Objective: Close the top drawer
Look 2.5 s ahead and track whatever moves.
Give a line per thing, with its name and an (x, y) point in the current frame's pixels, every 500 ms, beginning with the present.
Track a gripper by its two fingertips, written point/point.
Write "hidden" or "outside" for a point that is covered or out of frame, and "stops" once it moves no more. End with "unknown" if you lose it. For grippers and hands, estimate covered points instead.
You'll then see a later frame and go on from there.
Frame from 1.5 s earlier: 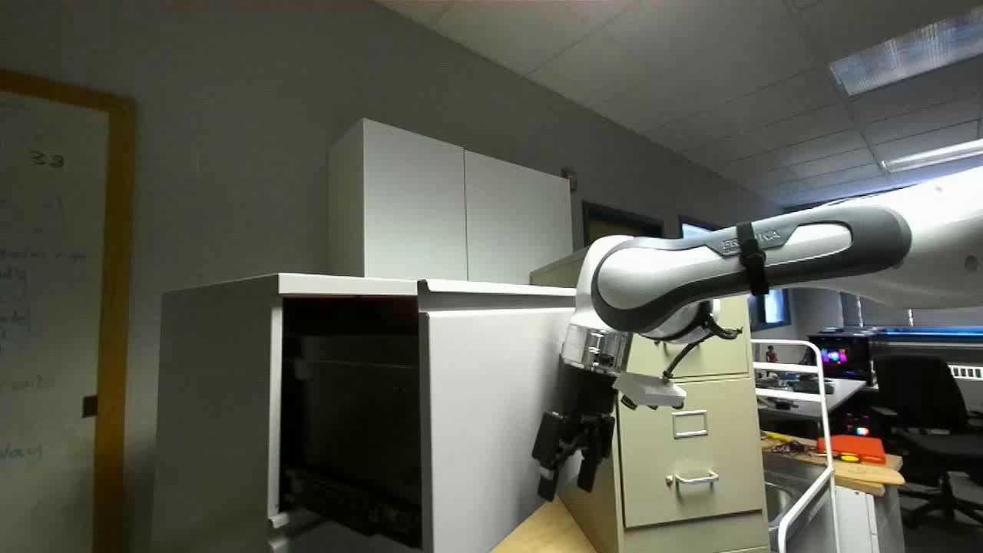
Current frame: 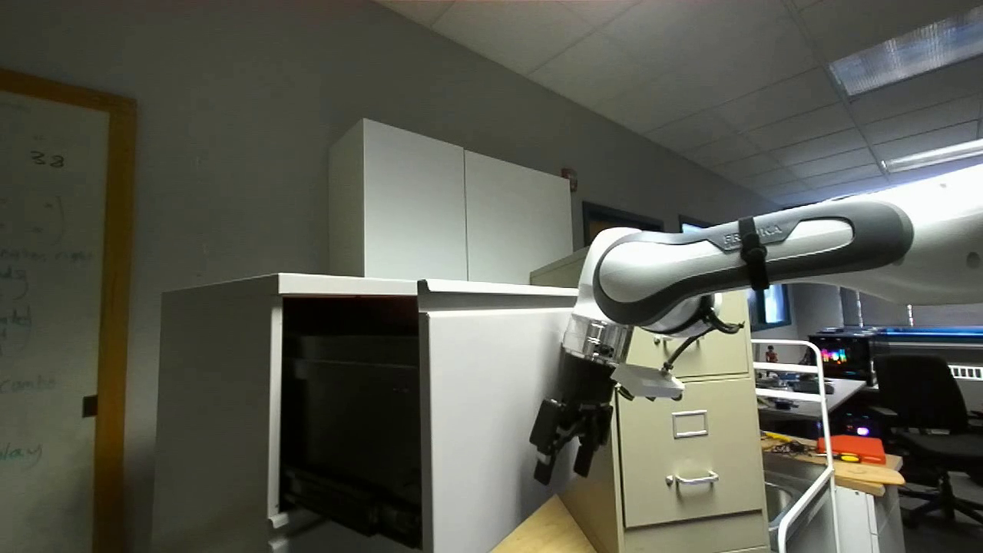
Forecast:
white cabinet drawer: (436, 416) (432, 415) (417, 411) (397, 407) (379, 400) (366, 395)
gripper: (579, 475)/(544, 482) (560, 437)/(539, 439) (524, 387)/(524, 387) (487, 356)/(487, 356) (442, 353)/(442, 353) (407, 344)/(407, 344)

